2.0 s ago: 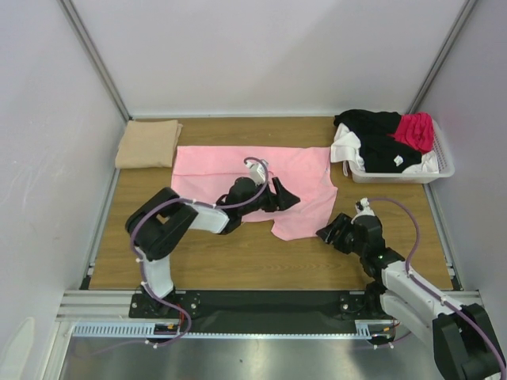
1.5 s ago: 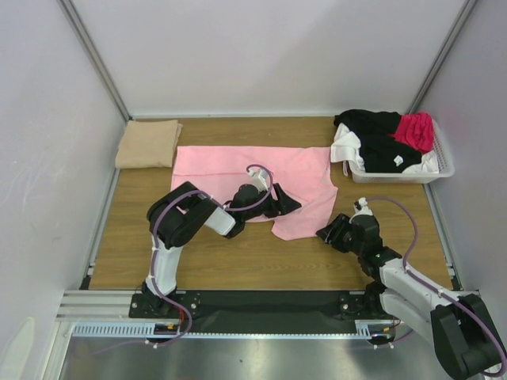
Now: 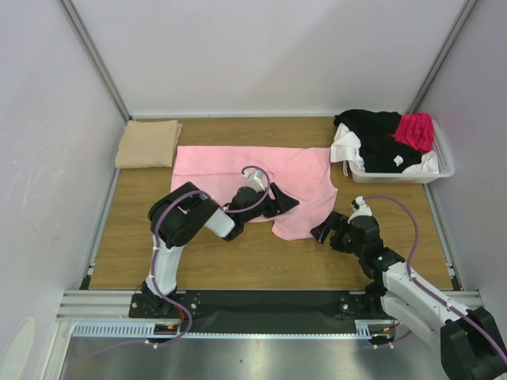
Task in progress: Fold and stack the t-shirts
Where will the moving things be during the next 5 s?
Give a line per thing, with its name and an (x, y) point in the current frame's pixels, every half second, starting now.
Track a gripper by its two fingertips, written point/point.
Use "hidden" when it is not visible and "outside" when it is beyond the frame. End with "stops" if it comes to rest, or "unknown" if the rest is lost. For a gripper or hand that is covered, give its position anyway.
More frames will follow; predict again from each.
robot's left gripper: (287, 205)/(298, 202) (287, 205)/(298, 202) (287, 205)/(298, 202) (287, 205)/(298, 202) (287, 205)/(298, 202) (287, 205)/(298, 202) (287, 205)/(298, 202) (287, 205)/(298, 201) (287, 205)/(298, 201) (267, 186)/(281, 185) (169, 211)/(185, 196)
robot's right gripper: (312, 230)/(330, 237) (305, 223)/(322, 230) (297, 225)/(311, 231) (296, 239)/(309, 244) (302, 233)/(315, 241) (295, 234)/(303, 238) (309, 249)/(310, 250) (307, 251)/(307, 251) (311, 256)/(312, 257) (309, 222)/(320, 226) (305, 219)/(319, 223)

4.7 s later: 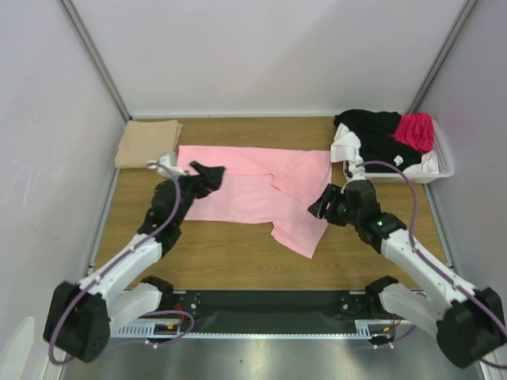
pink t-shirt: (257, 190) (257, 190) (257, 190) (257, 191) (256, 192) (255, 192) (255, 193) (254, 194) (251, 192) (245, 183) (245, 184)
robot's left gripper: (207, 175)/(224, 167) (161, 222)/(175, 206) (162, 222)/(172, 210) (167, 218)/(167, 218) (164, 221)/(164, 221) (164, 221)/(164, 221) (164, 221)/(164, 221) (161, 221)/(161, 221) (157, 224)/(157, 224) (147, 198)/(147, 198) (153, 183)/(153, 183)
robot's right gripper: (308, 209)/(321, 213) (309, 215)/(322, 221) (312, 219)/(325, 225) (314, 223)/(326, 229) (313, 236)/(327, 242) (307, 242)/(318, 248) (305, 246)/(311, 250) (313, 252)/(313, 252) (314, 224)/(314, 224) (309, 178)/(309, 178) (310, 184)/(310, 184)

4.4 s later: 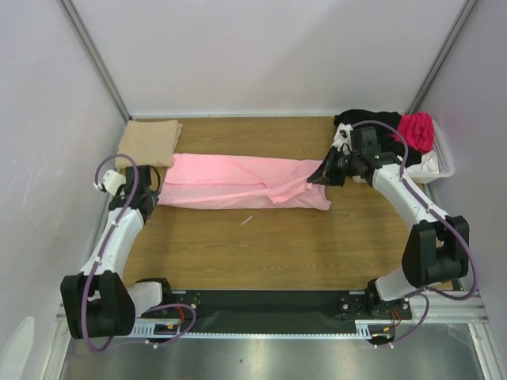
robot's left gripper: (148, 202)/(148, 202) (152, 185)/(152, 185) (158, 178)/(158, 178) (163, 176)/(163, 176) (165, 180)/(165, 180) (164, 182)/(164, 182) (159, 182)/(170, 170) (169, 168)/(187, 154) (201, 148)/(223, 141) (238, 149)/(260, 147) (229, 189)/(250, 182)
robot's right gripper: (309, 181)/(309, 181) (310, 183)/(310, 183) (316, 192)/(316, 192) (317, 188)/(317, 188) (317, 185)/(317, 185) (316, 181)/(316, 181) (315, 175)/(315, 175) (313, 168)/(313, 168) (306, 146)/(319, 156) (299, 165)/(314, 179) (285, 175)/(298, 191)

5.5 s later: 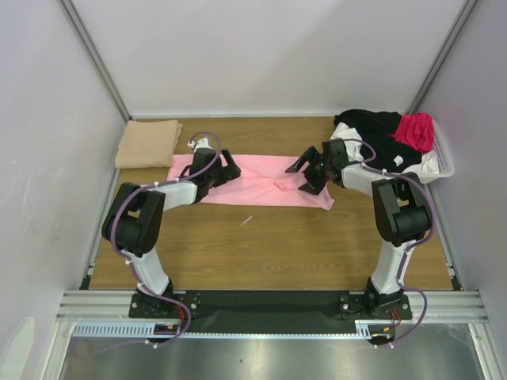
robot's left gripper: (219, 179)/(239, 170) (213, 175)/(231, 164) (215, 167)/(230, 156) (215, 171)/(230, 161) (214, 174)/(230, 163) (216, 164)/(234, 157) (259, 143)/(278, 143) (278, 161)/(294, 156) (275, 162)/(292, 156) (272, 161)/(288, 154) (235, 136)/(257, 133)
robot's right gripper: (287, 171)/(299, 187) (287, 174)/(300, 189) (287, 172)/(299, 186) (285, 161)/(294, 177) (279, 141)/(287, 156) (277, 131)/(289, 143) (316, 136)/(330, 146) (313, 163)/(327, 171) (313, 162)/(327, 170) (305, 165)/(318, 171) (291, 170)/(304, 174)

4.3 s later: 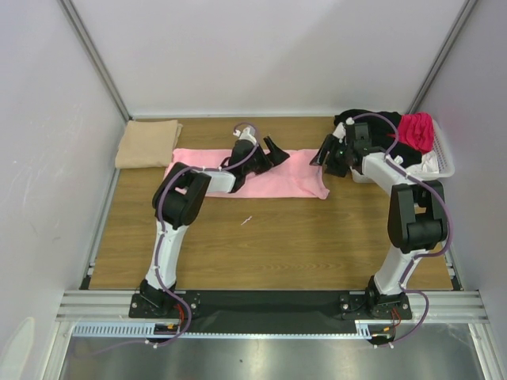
pink t-shirt: (246, 173) (246, 173) (246, 173) (247, 173) (252, 186) (252, 202) (252, 211) stops
robot's left gripper: (272, 163)/(288, 155) (259, 141)/(280, 138) (207, 176)/(229, 171) (204, 190)/(226, 182) (217, 214)/(241, 206) (241, 241)/(266, 238) (275, 246)/(298, 250) (266, 242)/(290, 248) (214, 180)/(236, 173) (227, 176)/(244, 165) (234, 174)/(247, 162)
robot's right gripper: (311, 163)/(324, 171) (293, 165)/(307, 170) (293, 172)/(304, 176) (294, 172)/(306, 174) (296, 162)/(308, 165) (275, 154)/(286, 156) (249, 148)/(260, 149) (244, 131)/(257, 131) (271, 113)/(285, 115) (239, 189)/(252, 190) (268, 174)/(280, 176)

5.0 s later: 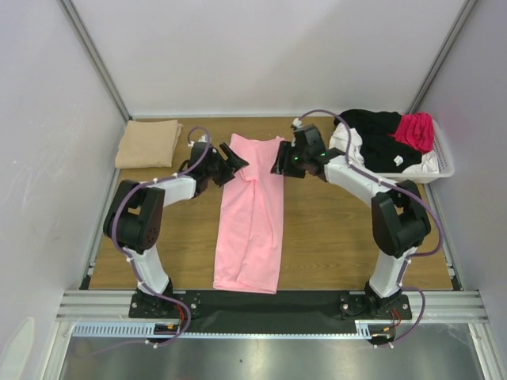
robot's left gripper: (234, 176)/(247, 164) (242, 181)/(251, 172) (246, 177)/(246, 176) (238, 176)/(247, 169) (241, 207)/(254, 205) (239, 255)/(253, 254) (241, 258)/(251, 257) (245, 260)/(245, 260) (244, 264)/(244, 264) (239, 266)/(244, 265) (221, 230)/(243, 225)
robot's right gripper: (272, 171)/(284, 174) (289, 168)/(301, 171) (291, 172)/(302, 175) (290, 178)/(301, 180) (276, 165)/(286, 167) (266, 172)/(276, 173) (266, 175)/(276, 176) (267, 177)/(277, 178) (268, 179)/(277, 180) (266, 179)/(277, 180) (272, 161)/(292, 163)

